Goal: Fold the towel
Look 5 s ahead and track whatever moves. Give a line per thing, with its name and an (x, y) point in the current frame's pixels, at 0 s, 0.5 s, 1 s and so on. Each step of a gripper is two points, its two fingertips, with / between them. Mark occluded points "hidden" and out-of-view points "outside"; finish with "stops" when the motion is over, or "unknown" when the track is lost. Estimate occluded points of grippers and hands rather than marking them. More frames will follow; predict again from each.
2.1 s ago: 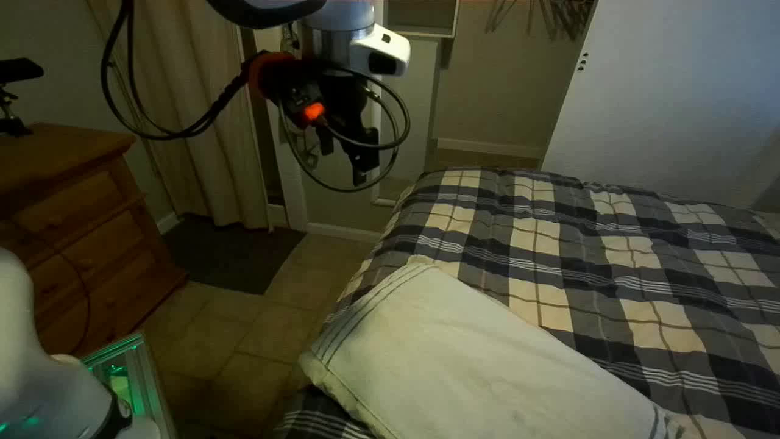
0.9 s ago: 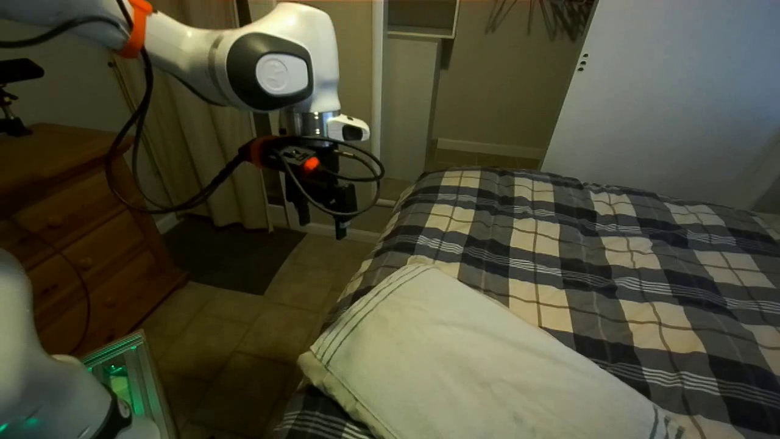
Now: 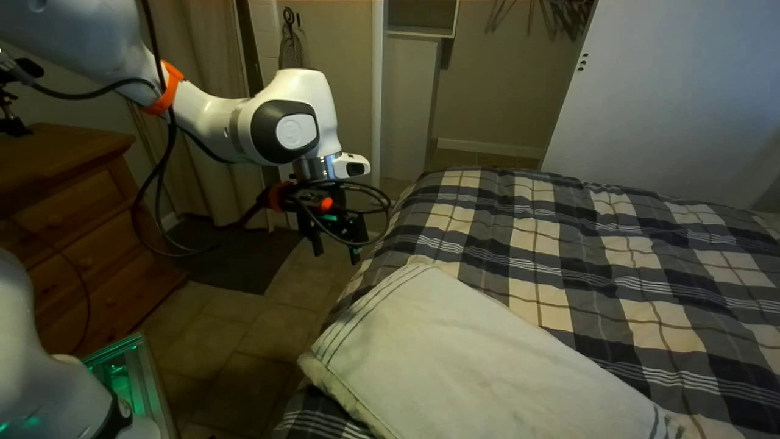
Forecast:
gripper: (357, 262)/(323, 255) (357, 262)/(323, 255) (354, 265)/(320, 259) (316, 287)/(285, 284) (326, 270)/(299, 266) (324, 278)/(297, 272) (327, 304)/(301, 300) (324, 327)/(300, 321) (330, 343)/(306, 337) (332, 351)/(312, 345) (333, 352)/(319, 348)

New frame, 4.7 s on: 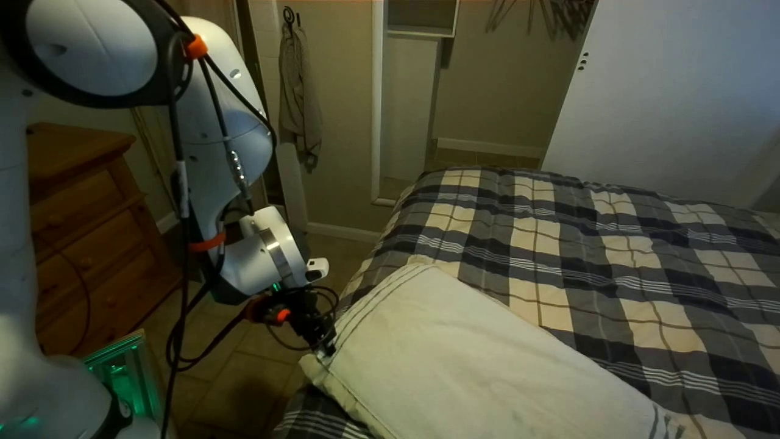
white towel with striped ends: (478, 371) (478, 371) (479, 371) (480, 371) (480, 371) (480, 370) (481, 370) (486, 370) (487, 370) (493, 373) (505, 378)
gripper: (332, 352)/(317, 348) (331, 351)/(321, 349) (332, 346)/(330, 345) (341, 335)/(334, 335) (343, 333)/(336, 332) (345, 328)/(340, 328) (349, 322)/(347, 322) (373, 308)/(371, 308) (378, 309)/(376, 309) (393, 315)/(392, 315) (447, 318)/(445, 319)

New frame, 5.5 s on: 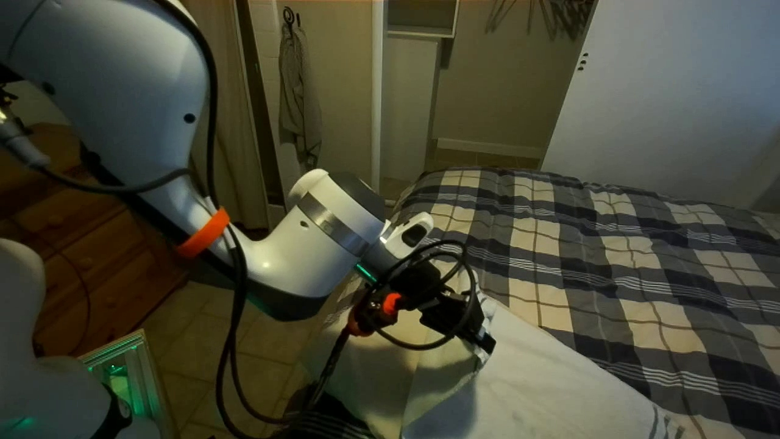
white towel with striped ends: (518, 383) (521, 384) (529, 385) (548, 390) (556, 392) (562, 394) (571, 397) (577, 400) stops
gripper: (492, 345)/(489, 346) (506, 354)/(503, 355) (542, 358)/(539, 358) (617, 385)/(613, 386) (647, 401)/(642, 401) (666, 404)/(661, 405) (707, 417)/(701, 417) (730, 430)/(724, 429) (734, 428)/(728, 427) (732, 423)/(719, 421) (744, 423)/(695, 415)

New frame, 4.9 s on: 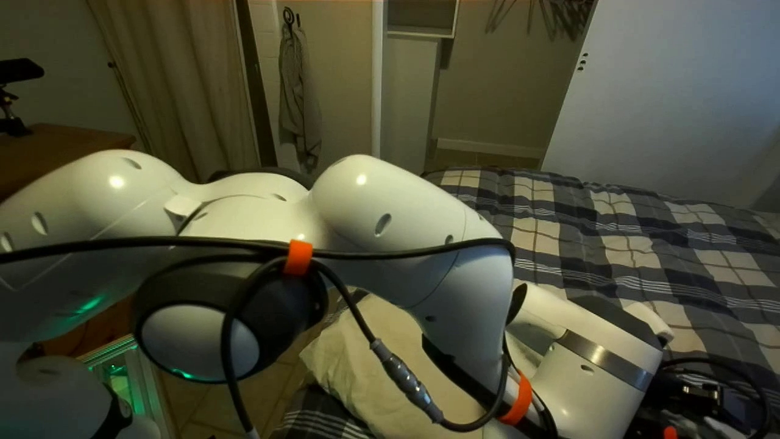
gripper: (740, 425)/(700, 418) (757, 426)/(688, 412) outside outside outside outside outside outside outside outside outside

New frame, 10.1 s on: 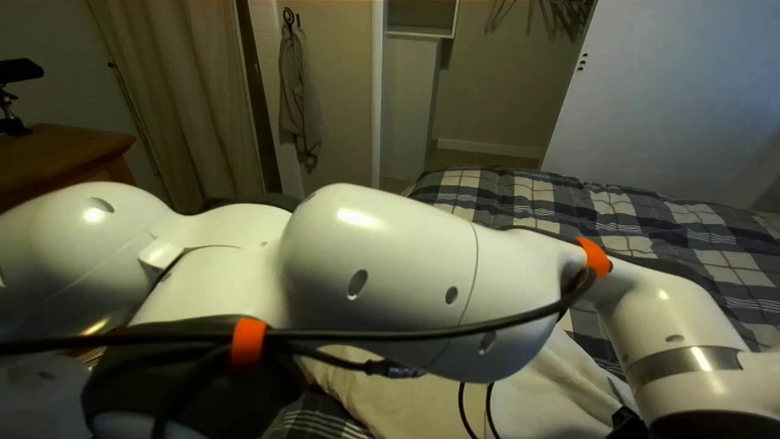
white towel with striped ends: (579, 400) (578, 397) (576, 395) (575, 392) (573, 388) (571, 384) (567, 380) (558, 372) stops
gripper: outside (608, 421)/(605, 419) (572, 387)/(570, 386) (558, 359)/(557, 358) (537, 342)/(535, 341) (531, 338)/(529, 337) (522, 320)/(520, 319) (513, 309)/(511, 308) (516, 308)/(498, 299) (529, 306)/(492, 288) (553, 318)/(509, 296)

